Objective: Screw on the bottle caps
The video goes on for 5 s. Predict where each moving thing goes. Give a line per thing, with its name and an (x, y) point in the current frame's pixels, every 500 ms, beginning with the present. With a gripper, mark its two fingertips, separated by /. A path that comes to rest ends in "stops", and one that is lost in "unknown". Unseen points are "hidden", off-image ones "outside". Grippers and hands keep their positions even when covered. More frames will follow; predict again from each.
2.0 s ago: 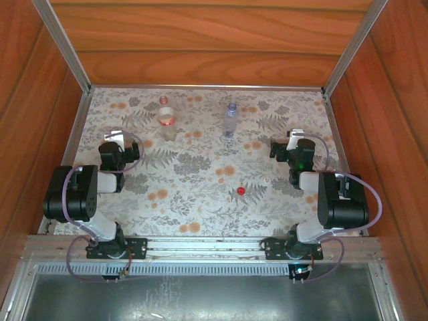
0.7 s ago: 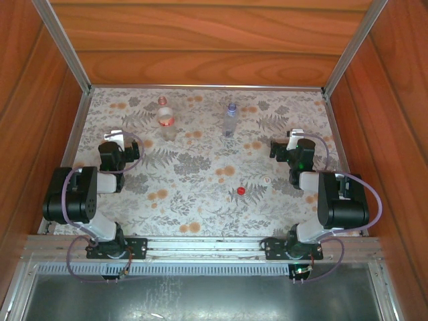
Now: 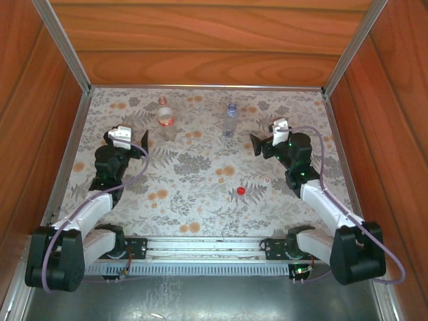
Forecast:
clear bottle with red label: (167, 121) (167, 121) (167, 121) (167, 121) (177, 130) (198, 151) (210, 164) stops
robot's left gripper: (122, 125)/(147, 131) (150, 123)/(170, 132) (156, 113)/(176, 122) (163, 111)/(177, 118) (171, 117)/(181, 124) (204, 143)/(210, 155) (213, 154)/(218, 168) stops
robot's right gripper: (251, 135)/(273, 127) (215, 152)/(231, 134) (205, 156)/(219, 136) (204, 156)/(219, 136) (206, 153)/(223, 135) (222, 153)/(243, 141) (230, 161)/(251, 151) (234, 165)/(256, 156) (233, 166)/(254, 157) (237, 170)/(260, 164) (237, 186)/(251, 182)

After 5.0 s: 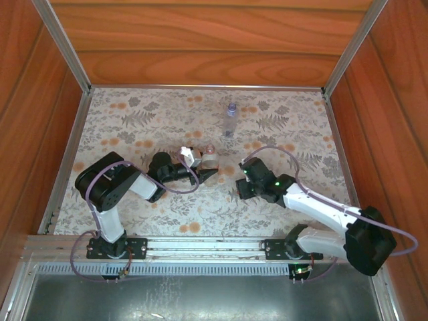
robot's right gripper: (237, 186)/(251, 182) (237, 192)/(248, 188) (236, 191)/(244, 188) (236, 191)/(244, 189) (237, 191)/(244, 189) (235, 179)/(242, 177) (230, 159)/(237, 156) (224, 145)/(232, 140) (215, 142)/(223, 137) (209, 147)/(216, 142) (209, 150)/(216, 145)

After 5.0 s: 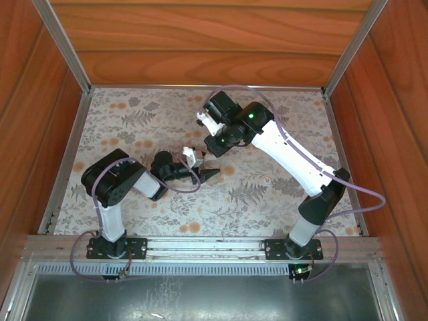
robot's right gripper: (209, 150)/(216, 145) (209, 151)/(216, 146) (207, 154)/(219, 144) (208, 147)/(220, 139) (213, 145)/(220, 142) (213, 148)/(220, 145) (212, 146)/(220, 143) (213, 145)/(217, 143) (214, 144)/(217, 143) (216, 148)/(218, 147) (216, 141)/(222, 140)

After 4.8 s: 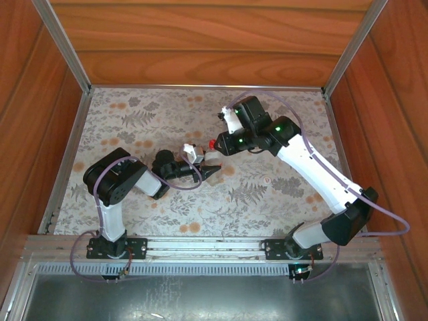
robot's right gripper: (215, 146)/(221, 145) (214, 141)/(219, 139) (213, 141)/(216, 140) (216, 149)/(219, 148) (215, 140)/(220, 140) (214, 139)/(216, 138) (216, 142)/(218, 141) (218, 146)/(220, 146) (215, 136)/(219, 136) (213, 139)/(215, 139) (218, 145)/(219, 145)

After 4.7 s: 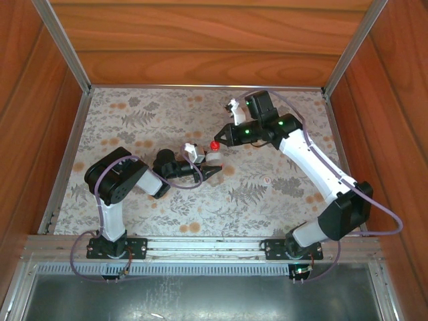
robot's right gripper: (215, 140)/(216, 140) (218, 150)/(219, 150) (215, 137)/(219, 136) (213, 138)/(215, 138) (218, 148)/(219, 148) (215, 138)/(219, 138) (213, 137)/(214, 137) (217, 145)/(218, 145) (216, 137)/(219, 137) (213, 137)/(215, 137) (218, 146)/(219, 146)

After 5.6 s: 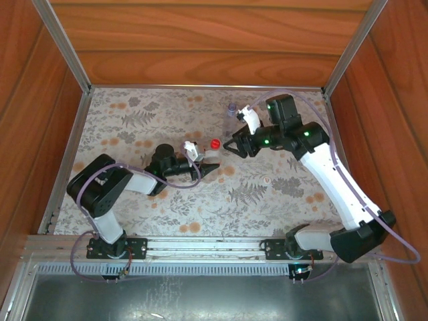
clear bottle with red label: (211, 162) (203, 164) (200, 166) (199, 167) (198, 163) (197, 160) (198, 162) (200, 165) stops
red bottle cap: (215, 144) (215, 154) (214, 160) (213, 160) (212, 153) (213, 149) (213, 152) (214, 156) (214, 158) stops
robot's left gripper: (215, 153)/(219, 165) (211, 156)/(213, 169) (209, 162)/(211, 175) (209, 162)/(211, 176) (205, 155)/(209, 168) (201, 149)/(206, 161) (202, 150)/(207, 163) (207, 159)/(210, 173) stops
robot's right gripper: (224, 147)/(233, 138) (224, 172)/(223, 152) (217, 167)/(214, 155) (215, 166)/(213, 156) (213, 160)/(214, 151) (209, 151)/(215, 148) (207, 153)/(217, 148) (218, 171)/(218, 148) (216, 169)/(214, 154) (215, 167)/(214, 155) (215, 165)/(214, 157)

